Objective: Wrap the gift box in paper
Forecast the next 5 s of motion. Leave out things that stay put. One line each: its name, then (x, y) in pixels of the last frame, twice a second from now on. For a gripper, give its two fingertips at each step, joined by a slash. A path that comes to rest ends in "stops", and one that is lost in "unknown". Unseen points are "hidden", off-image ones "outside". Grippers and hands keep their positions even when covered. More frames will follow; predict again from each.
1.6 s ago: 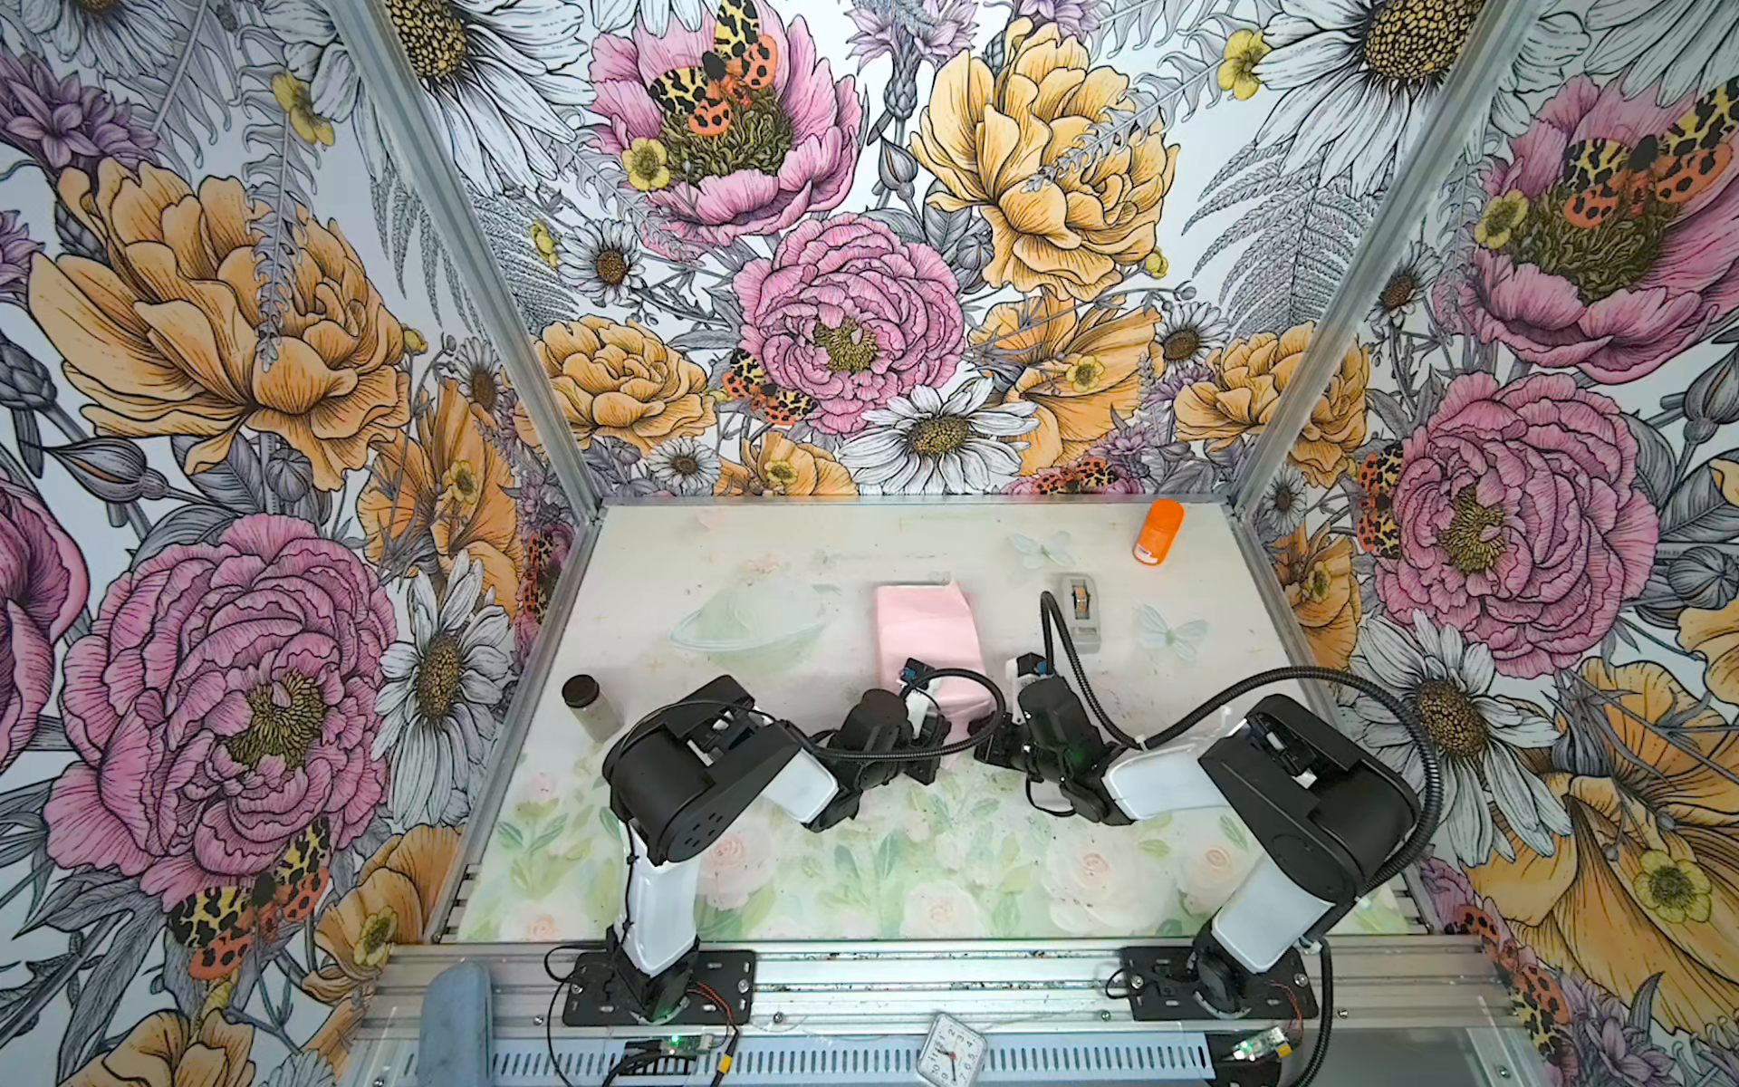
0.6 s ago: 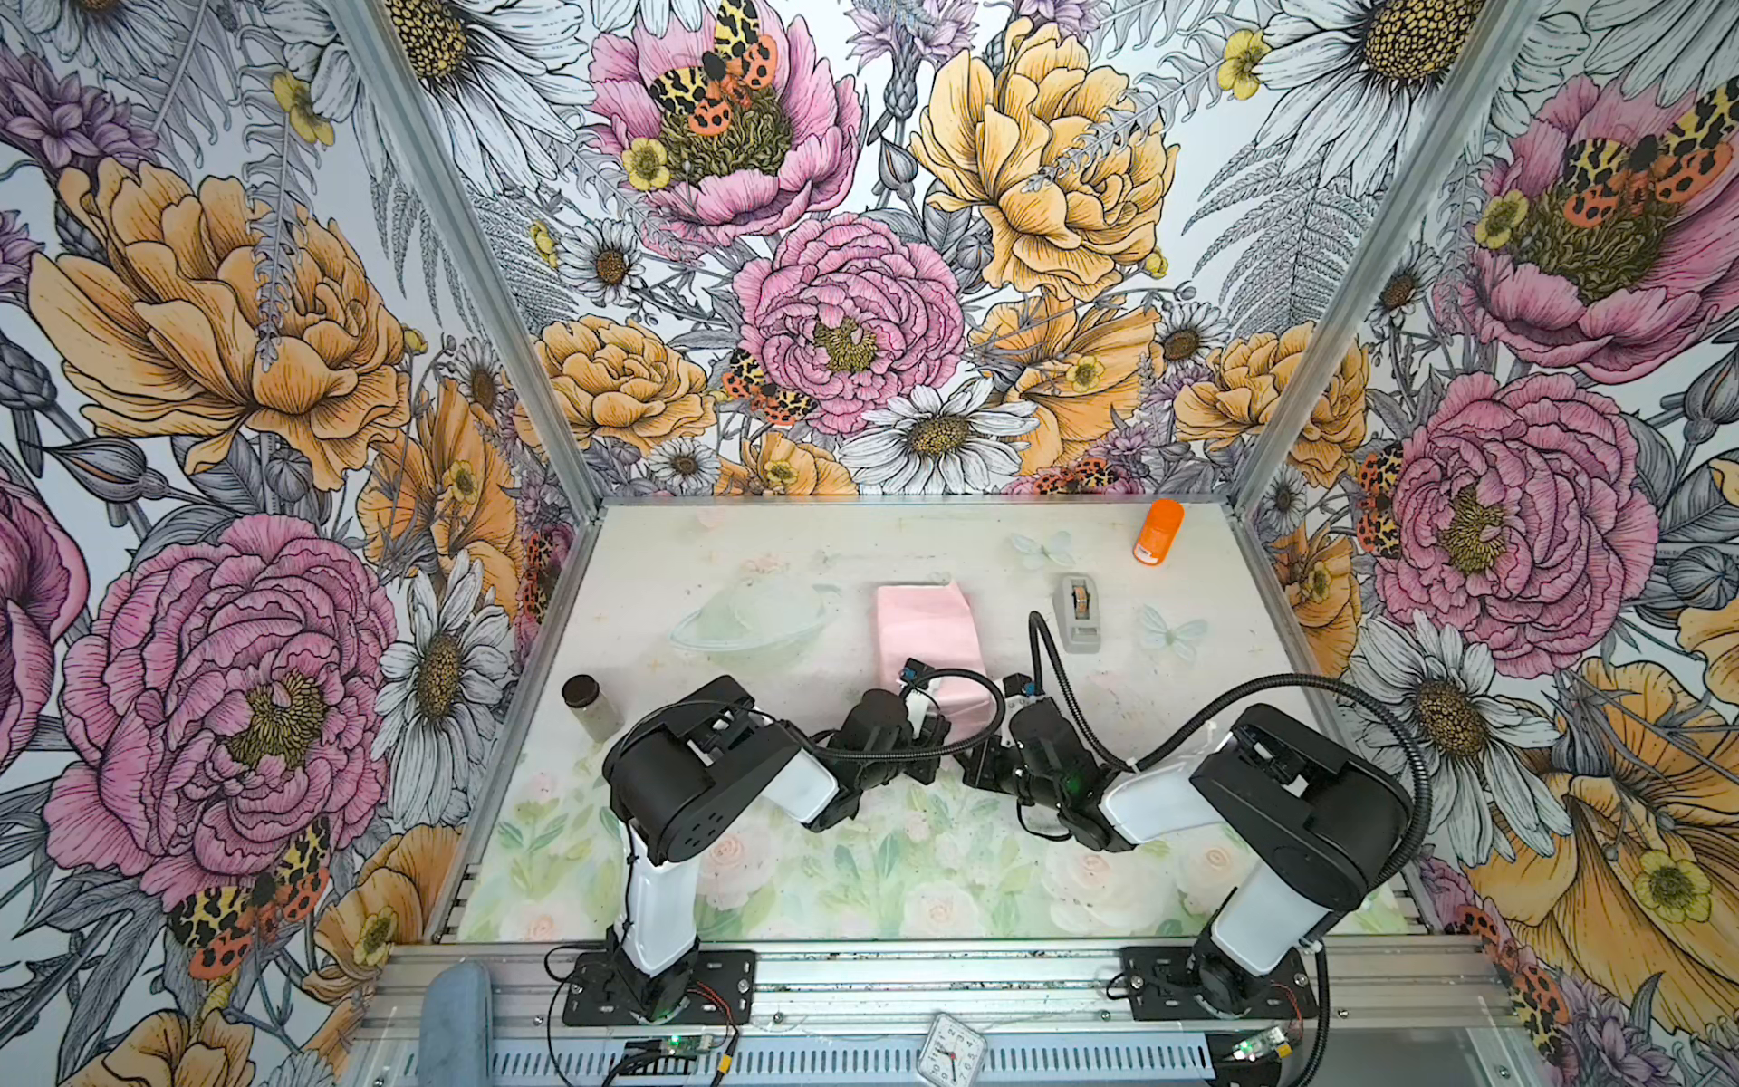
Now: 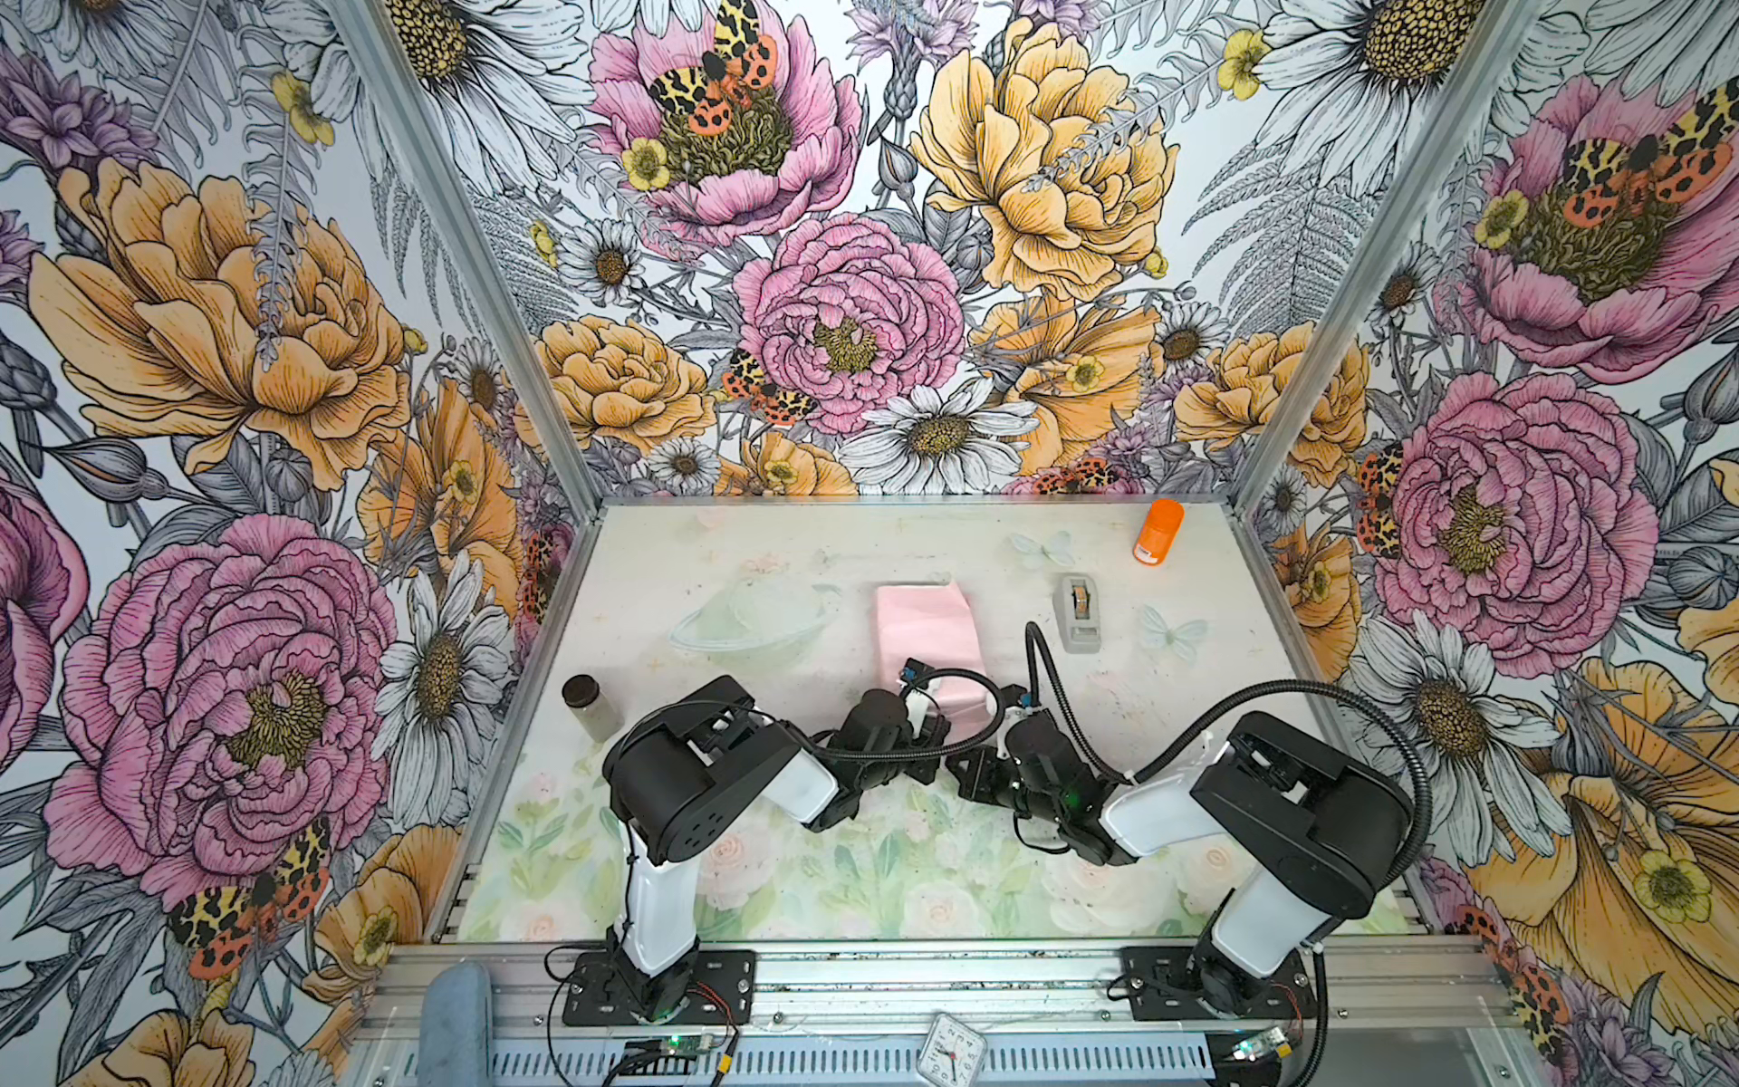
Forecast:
robot's left gripper: (945, 726)/(948, 727) (945, 726)/(948, 727) (945, 726)/(948, 727) (945, 726)/(947, 727) (945, 726)/(947, 727) (945, 725)/(947, 727) (945, 725)/(947, 726) (945, 725)/(947, 726) (945, 725)/(948, 726) (950, 704)/(964, 713) (927, 729)/(940, 764)
robot's right gripper: (949, 763)/(949, 763) (947, 767)/(947, 767) (960, 752)/(960, 752) (967, 735)/(967, 735) (974, 731)/(974, 731) (980, 723)/(980, 723) (970, 730)/(971, 730) (954, 751)/(954, 751) (954, 773)/(954, 773) (1001, 744)/(1009, 746) (994, 752)/(1006, 756)

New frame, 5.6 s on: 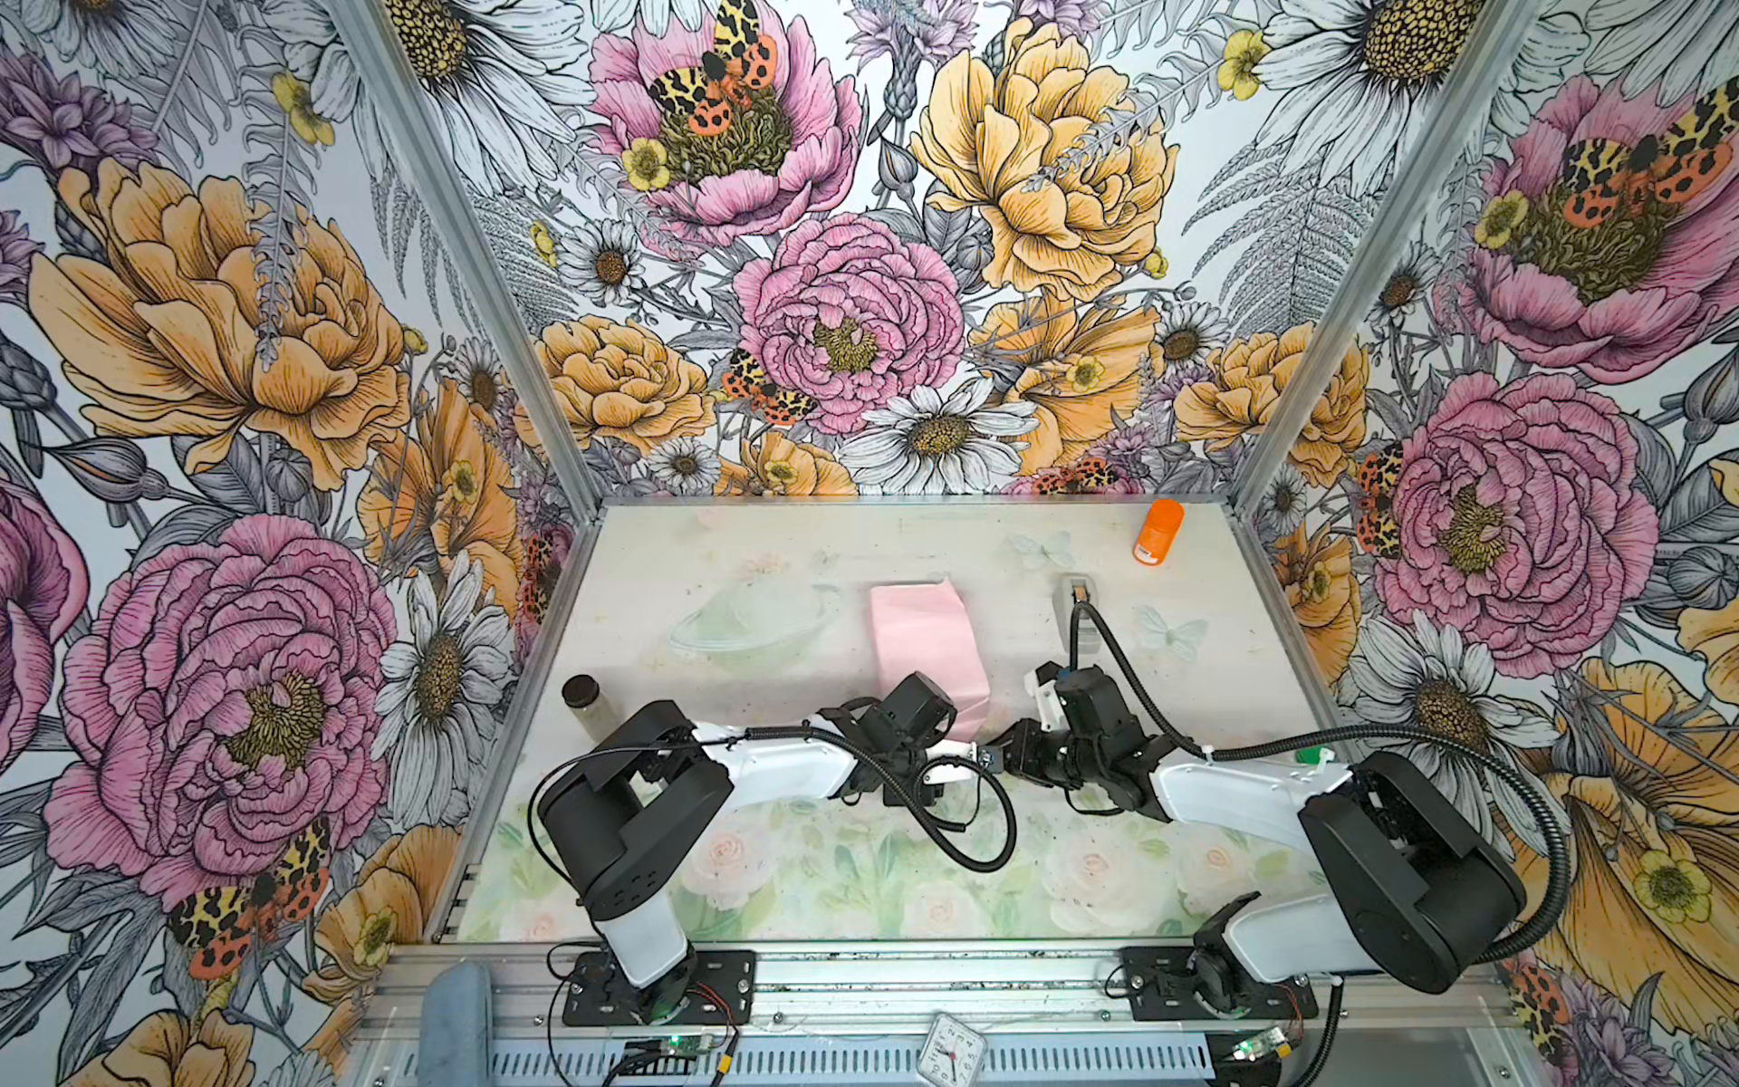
robot's left gripper: (938, 756)/(939, 781) (940, 750)/(940, 761) (937, 750)/(937, 750) (942, 741)/(942, 741) (943, 733)/(944, 740) (930, 697)/(939, 739) (903, 670)/(916, 738) (905, 658)/(923, 720) (902, 655)/(923, 705) stops
robot's right gripper: (986, 750)/(996, 754) (983, 750)/(995, 755) (975, 749)/(988, 757) (961, 761)/(968, 765) (960, 738)/(964, 740) (959, 729)/(961, 731) (958, 724)/(960, 725) (957, 720)/(959, 721) (973, 708)/(986, 715) (992, 642)/(1016, 649) (982, 647)/(1001, 651)

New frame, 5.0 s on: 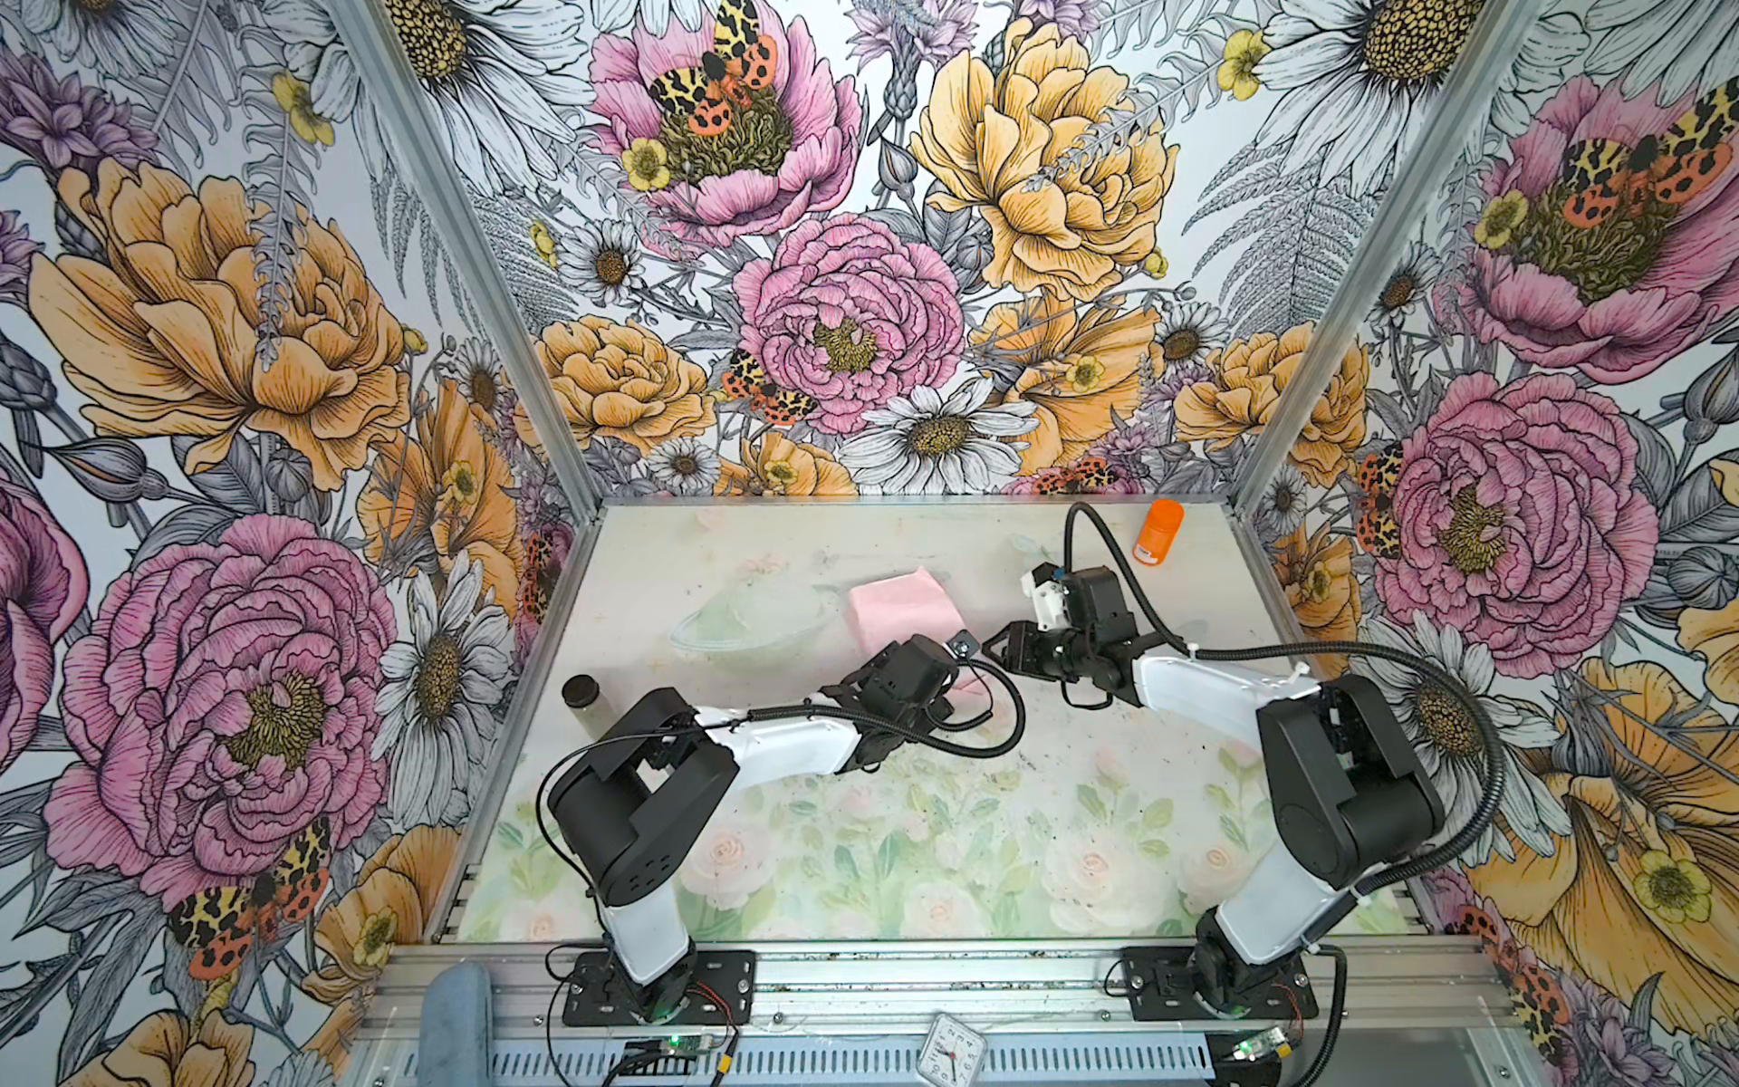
robot's right gripper: (986, 647)/(1004, 651) (985, 710)/(990, 711) (962, 684)/(963, 684) (958, 676)/(959, 677) (957, 673)/(958, 673) (958, 673)/(958, 673) (958, 673)/(958, 673) (961, 669)/(962, 669) (1047, 612)/(1056, 614) (1088, 614)/(1099, 617) (1080, 616)/(1090, 620)

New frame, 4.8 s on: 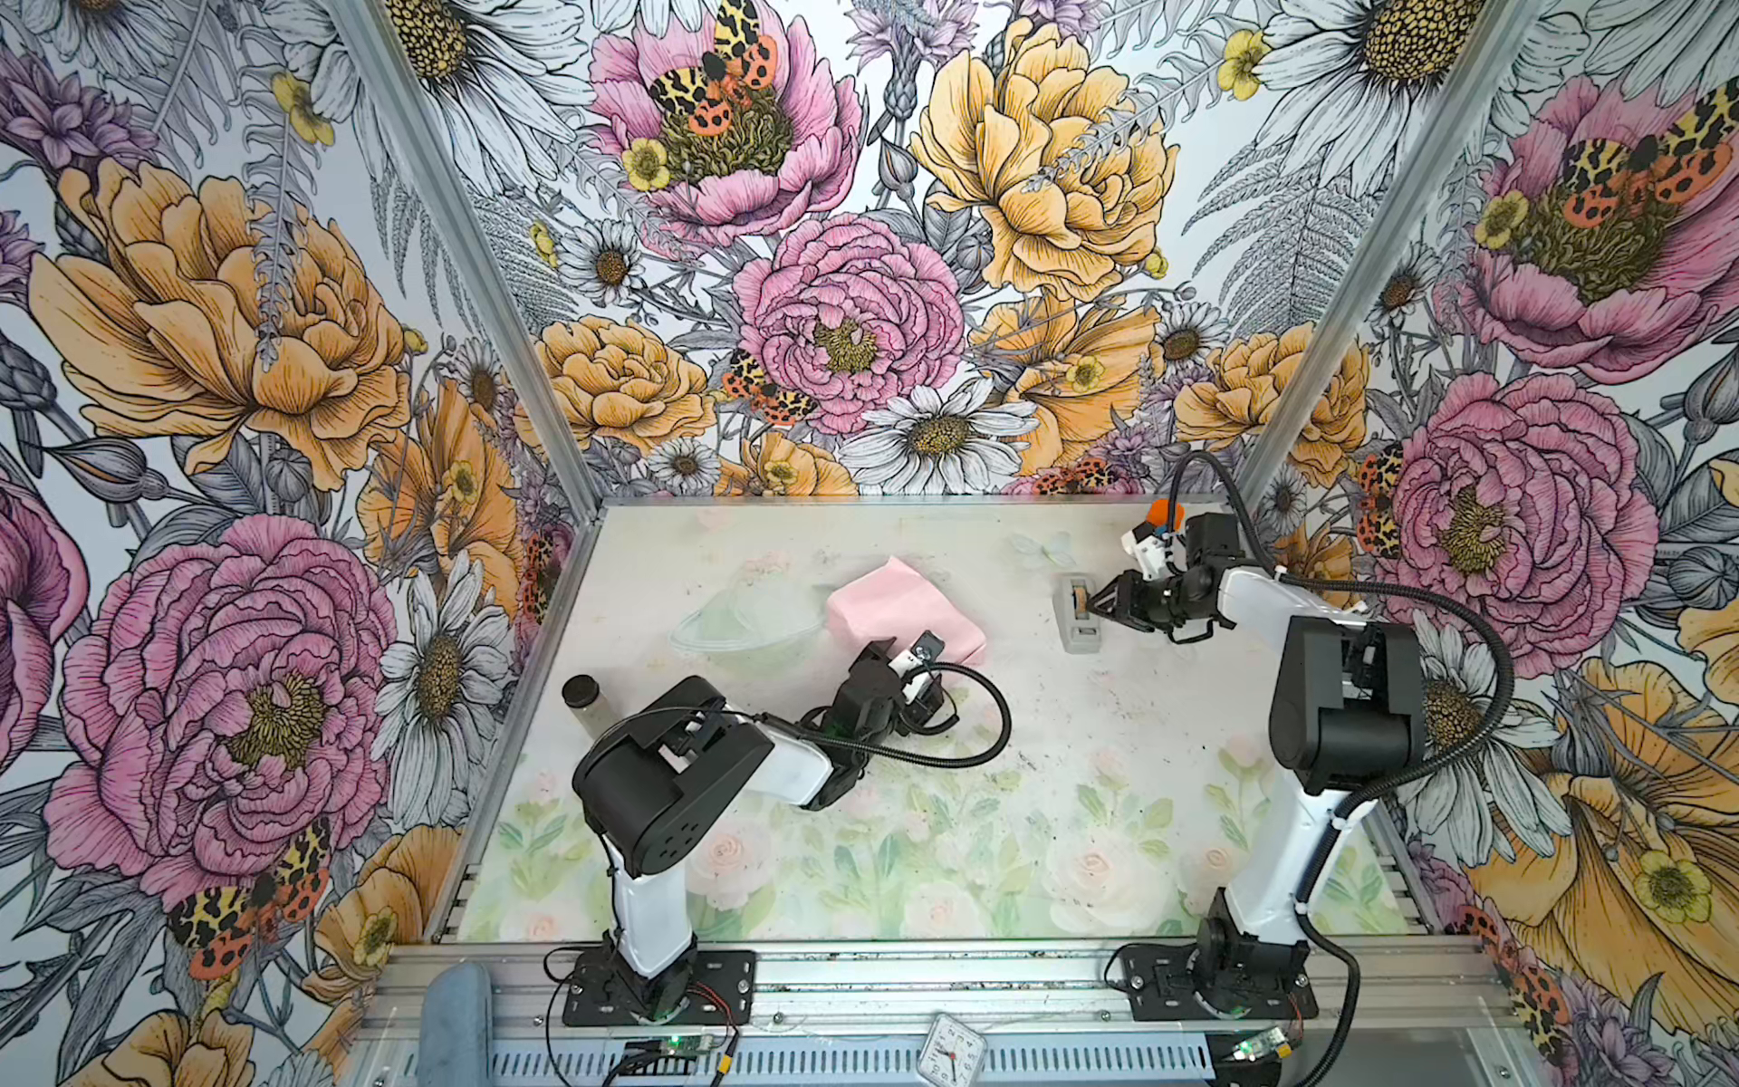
robot's right gripper: (1087, 606)/(1097, 610) (1078, 615)/(1087, 620) (1076, 616)/(1083, 620) (1077, 616)/(1081, 620) (1078, 617)/(1079, 617) (1083, 622)/(1083, 623) (1085, 628)/(1085, 628) (1086, 652)/(1086, 652) stops

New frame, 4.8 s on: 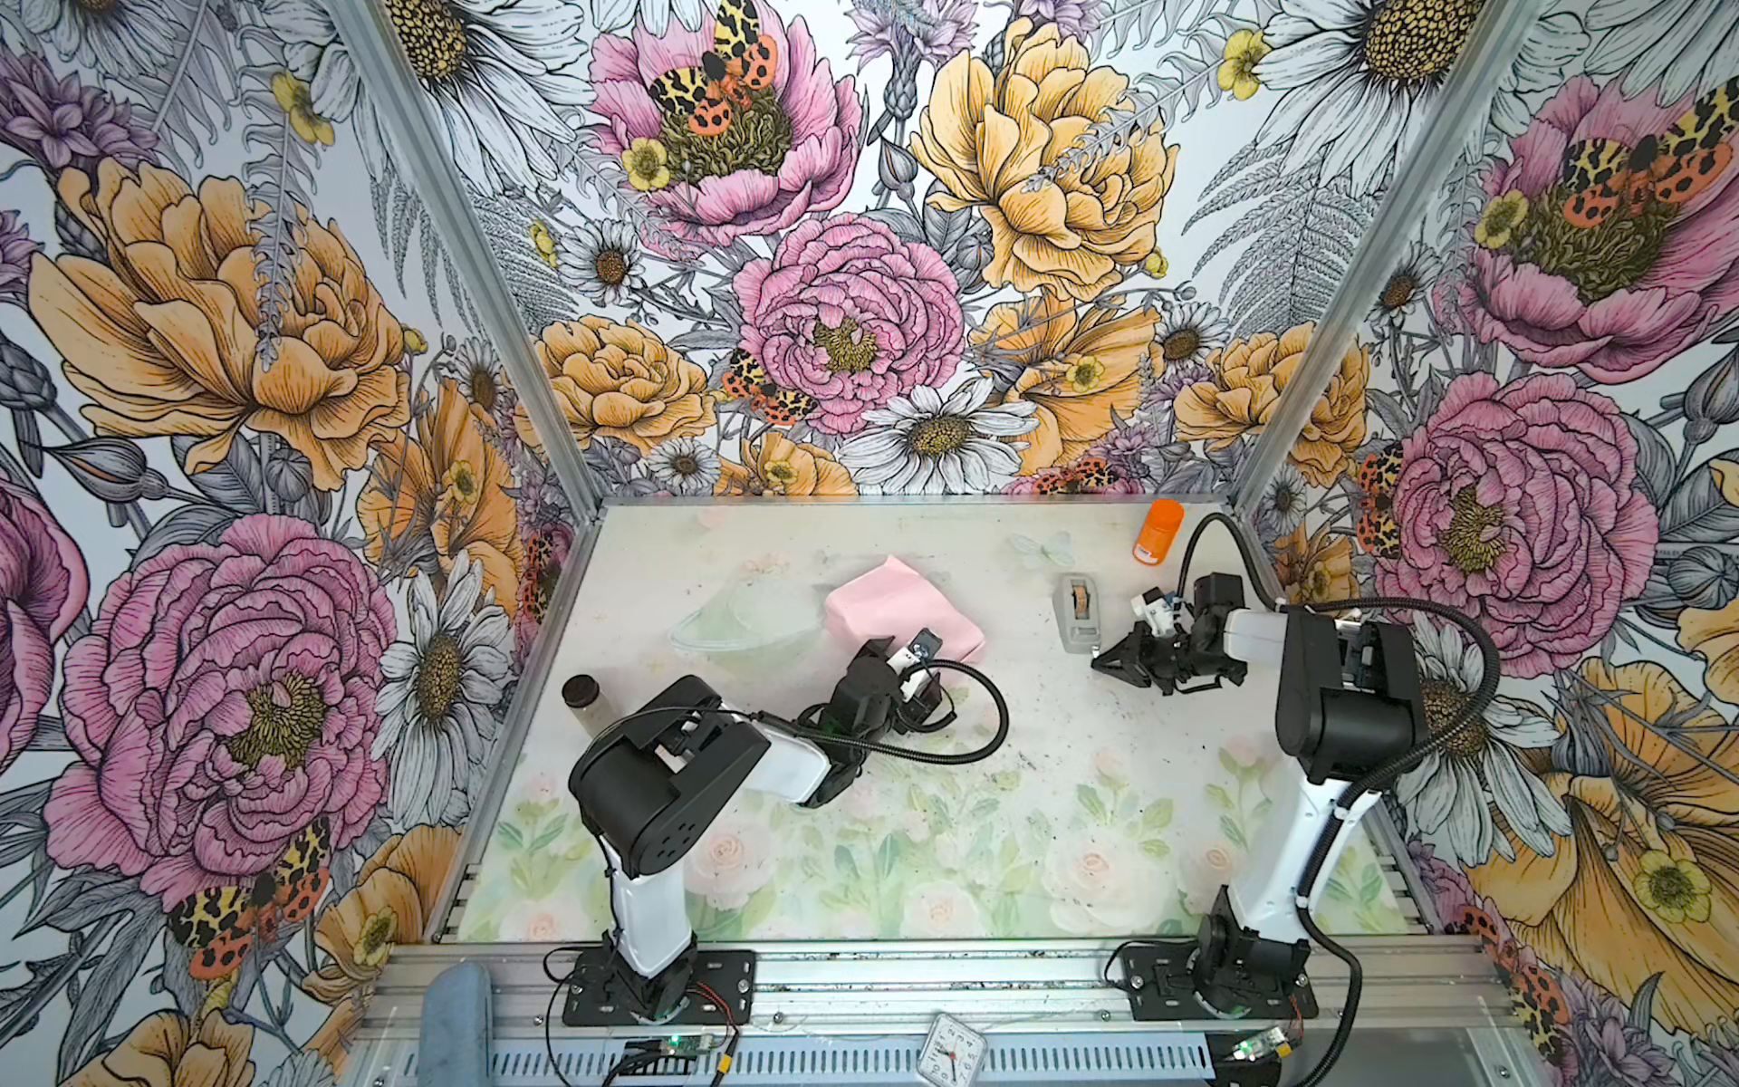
robot's right gripper: (1094, 664)/(1094, 664) (1047, 649)/(1047, 649) (988, 668)/(988, 668) (955, 676)/(955, 676) (949, 673)/(949, 673) (947, 672)/(947, 671) stops

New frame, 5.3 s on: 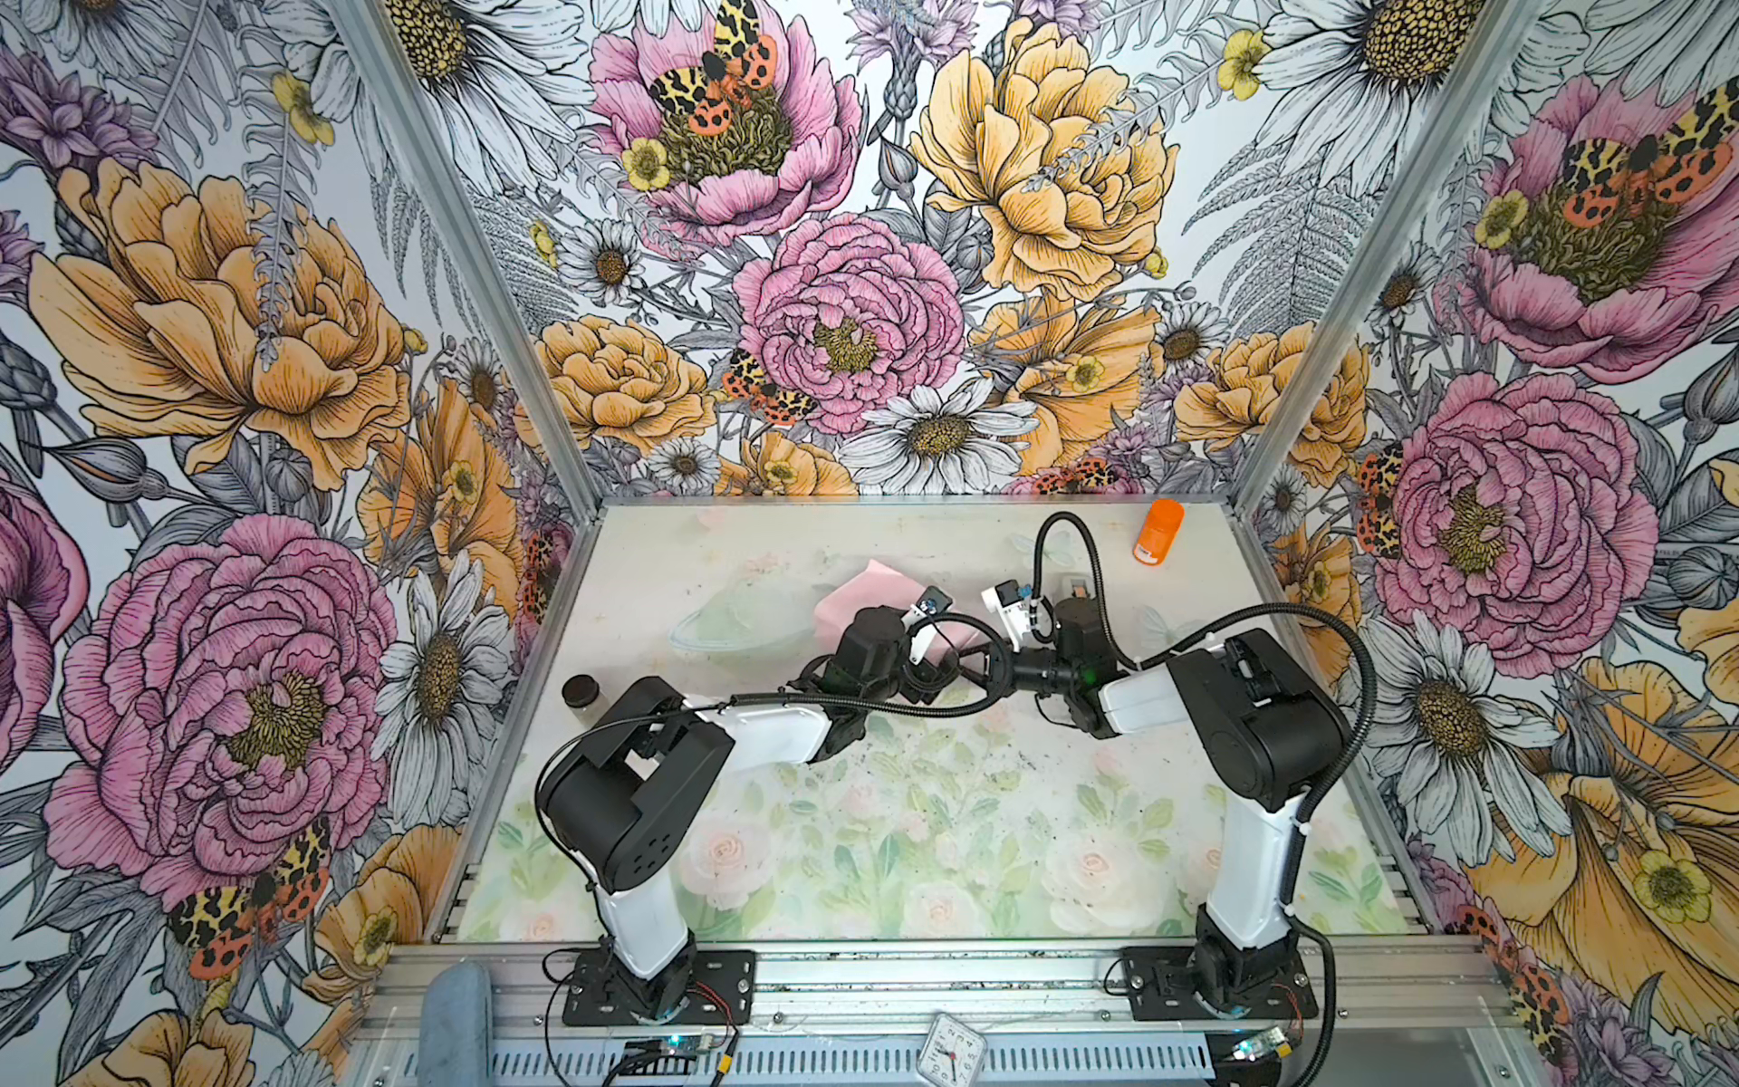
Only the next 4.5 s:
robot's left gripper: (912, 616)/(955, 651) (913, 622)/(952, 654) (914, 620)/(944, 643) (914, 622)/(943, 643) (912, 621)/(940, 641) (912, 621)/(940, 641) (900, 615)/(945, 650) (900, 626)/(942, 678) stops

